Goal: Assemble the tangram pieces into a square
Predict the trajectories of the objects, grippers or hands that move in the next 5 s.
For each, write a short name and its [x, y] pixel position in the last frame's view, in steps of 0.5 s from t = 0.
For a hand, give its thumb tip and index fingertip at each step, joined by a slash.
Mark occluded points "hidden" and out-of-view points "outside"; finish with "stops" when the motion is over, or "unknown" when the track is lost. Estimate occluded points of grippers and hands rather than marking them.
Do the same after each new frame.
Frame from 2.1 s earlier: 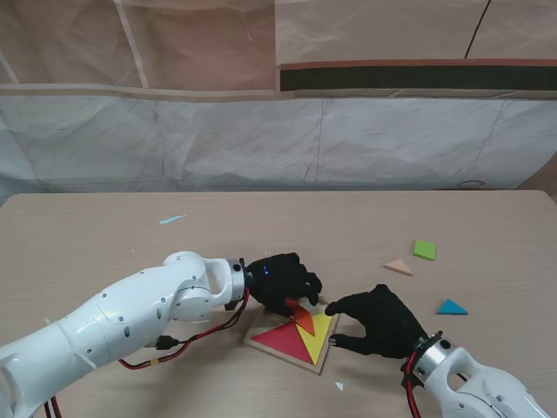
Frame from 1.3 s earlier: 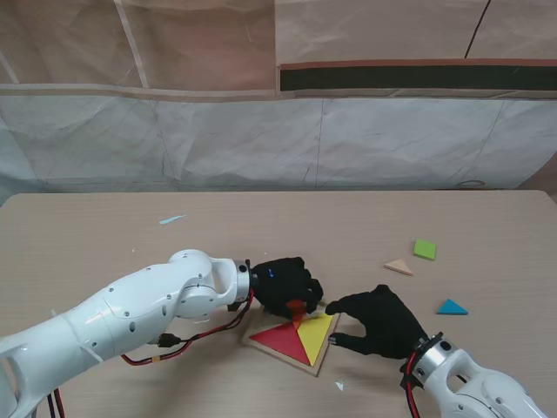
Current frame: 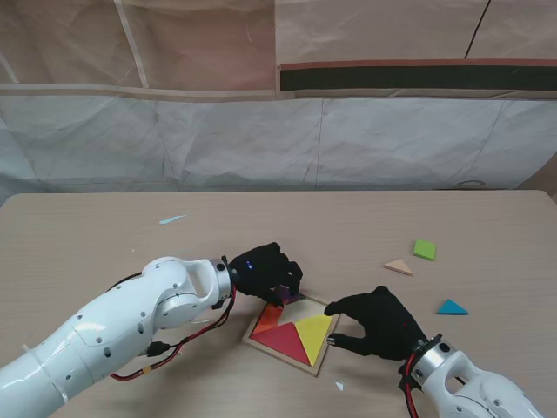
wooden tangram tray: [292, 332] [292, 332] [292, 332] [292, 332] [289, 331] [283, 329] [280, 328] [280, 328] [280, 328] [282, 325] [284, 316]
orange parallelogram piece: [267, 319] [269, 319] [270, 320] [270, 320] [265, 320] [260, 319] stops
left robot hand: [282, 304]/[293, 293] [271, 313]/[277, 301] [273, 313]/[283, 303] [278, 317]/[287, 309] [275, 320]/[282, 313] [271, 318]/[277, 311] [271, 313]/[279, 304] [281, 308]/[291, 290] [289, 304]/[298, 280] [289, 301]/[296, 274] [282, 295]/[288, 269]

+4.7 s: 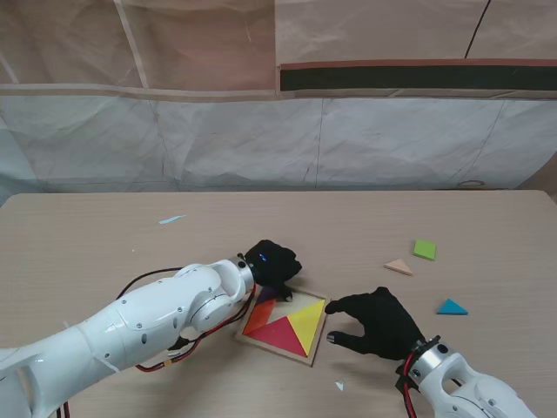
left robot hand: [289, 299]/[295, 272] [278, 293]/[284, 268] [287, 276]/[296, 247] [287, 278]/[298, 247] [280, 295]/[291, 261] [273, 311]/[285, 275] [271, 318]/[284, 281] [272, 320]/[285, 283] [274, 322]/[287, 285] stops
right robot hand: [329, 338]/[327, 311] [327, 338]/[326, 311] [337, 327]/[336, 299] [352, 310]/[351, 281] [372, 289]/[372, 256] [392, 268]/[392, 232] [399, 264]/[399, 228] [398, 271]/[398, 236] [396, 279]/[396, 244] [395, 280]/[394, 252] [395, 279]/[393, 257]

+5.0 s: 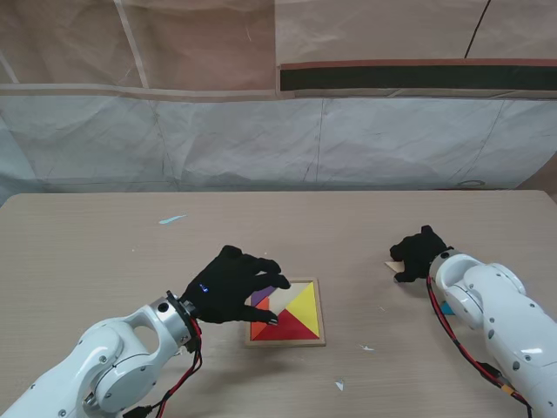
small beige triangle piece: [398, 267] [394, 273] [393, 273] [393, 273] [394, 272] [397, 272] [405, 273] [406, 275] [406, 276] [399, 277] [390, 279]
left robot hand: [276, 322]/[288, 286] [275, 324]/[287, 287] [272, 324]/[285, 287] [273, 326]/[285, 290] [274, 327]/[286, 291] [277, 328]/[290, 293] [283, 334]/[298, 300] [282, 334]/[297, 302] [281, 335]/[295, 303] [278, 335]/[293, 303] [275, 335]/[289, 303]
right robot hand: [395, 279]/[393, 257] [393, 280]/[388, 264] [391, 280]/[386, 263] [393, 280]/[383, 265] [394, 279]/[383, 267] [394, 280]/[385, 267] [406, 281]/[395, 268] [408, 284]/[397, 275] [408, 285]/[397, 277] [401, 282]/[389, 274] [391, 279]/[379, 268]

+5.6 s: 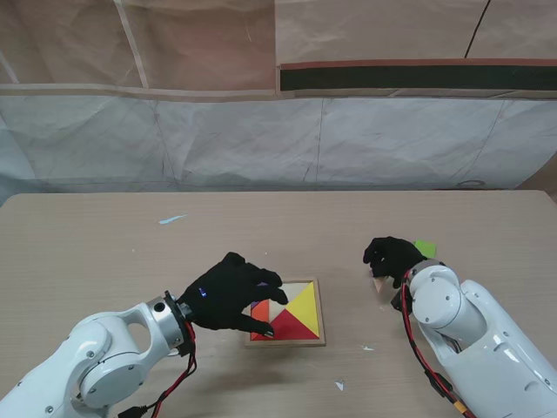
small beige triangle piece: [379, 281] [332, 278] [302, 285] [289, 296] [284, 298] [282, 301] [278, 302] stops
left robot hand: [272, 334]/[285, 302] [264, 334]/[277, 301] [261, 332]/[275, 299] [263, 334]/[277, 301] [260, 344]/[275, 312] [257, 350]/[272, 319] stops
right robot hand: [379, 274]/[367, 262] [329, 270]/[319, 259] [298, 276]/[290, 263] [284, 289]/[278, 274] [280, 290]/[275, 273] [279, 291]/[278, 274] [274, 288]/[279, 274] [274, 280]/[282, 266] [286, 288]/[289, 272] [295, 302]/[293, 284] [290, 303]/[287, 288]

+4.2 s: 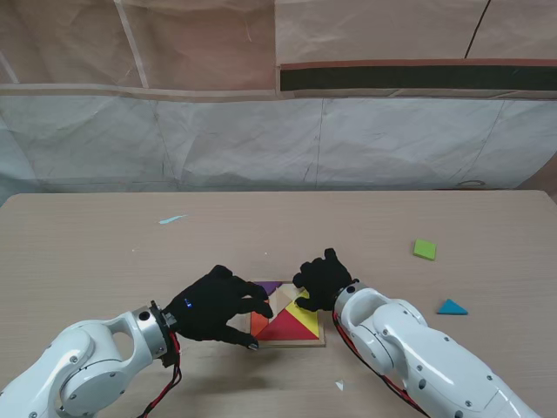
small beige triangle piece: [278, 302] [278, 303] [277, 304] [275, 306] [273, 309] stops
left robot hand: [256, 347]/[271, 316] [256, 346]/[270, 315] [255, 346]/[270, 315] [255, 346]/[270, 314] [255, 346]/[270, 314] [254, 344]/[268, 312] [258, 342]/[273, 310] [264, 341]/[278, 309] [266, 339]/[280, 308] [269, 338]/[282, 307] [271, 338]/[283, 307]
right robot hand: [298, 301]/[296, 282] [293, 302]/[290, 286] [288, 304]/[285, 290] [284, 307]/[280, 295] [283, 308]/[278, 297] [292, 287]/[290, 275] [340, 280]/[338, 254] [376, 269]/[374, 229] [397, 263]/[398, 226] [414, 259]/[418, 228] [417, 262]/[422, 231]

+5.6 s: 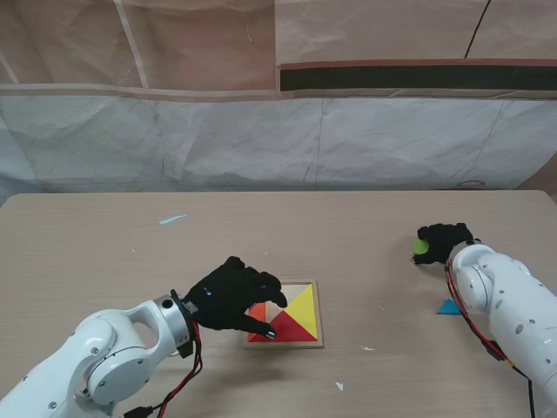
green square piece: [422, 248] [423, 247] [422, 247] [421, 247] [419, 245] [410, 243] [384, 244] [342, 253] [299, 263] [290, 276] [287, 284]
left robot hand: [273, 335]/[285, 306] [272, 335]/[285, 306] [272, 334]/[285, 305] [271, 334]/[284, 305] [270, 335]/[282, 306] [267, 334]/[279, 306] [264, 335]/[275, 306] [259, 338]/[271, 309] [254, 342]/[266, 312] stops
right robot hand: [413, 259]/[420, 234] [419, 257]/[420, 233] [419, 257]/[420, 233] [418, 256]/[418, 234] [416, 254]/[415, 235] [406, 251]/[407, 233] [379, 252]/[384, 233] [335, 260]/[342, 240] [292, 268]/[301, 248] [280, 280]/[292, 261] [277, 286]/[290, 268]

